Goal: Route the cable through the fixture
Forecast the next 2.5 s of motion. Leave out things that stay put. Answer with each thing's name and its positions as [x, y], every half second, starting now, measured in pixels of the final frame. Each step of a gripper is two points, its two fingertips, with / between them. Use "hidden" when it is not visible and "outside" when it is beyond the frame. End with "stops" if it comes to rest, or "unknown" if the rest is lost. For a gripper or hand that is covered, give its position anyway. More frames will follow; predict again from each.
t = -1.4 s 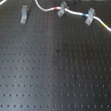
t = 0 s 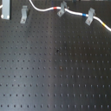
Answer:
white cable with colored bands: [66, 10] [65, 9] [64, 9] [60, 8] [58, 8] [57, 8]
robot gripper: outside outside outside [20, 3]/[21, 2] [19, 4]/[20, 2] [19, 9]/[20, 7]

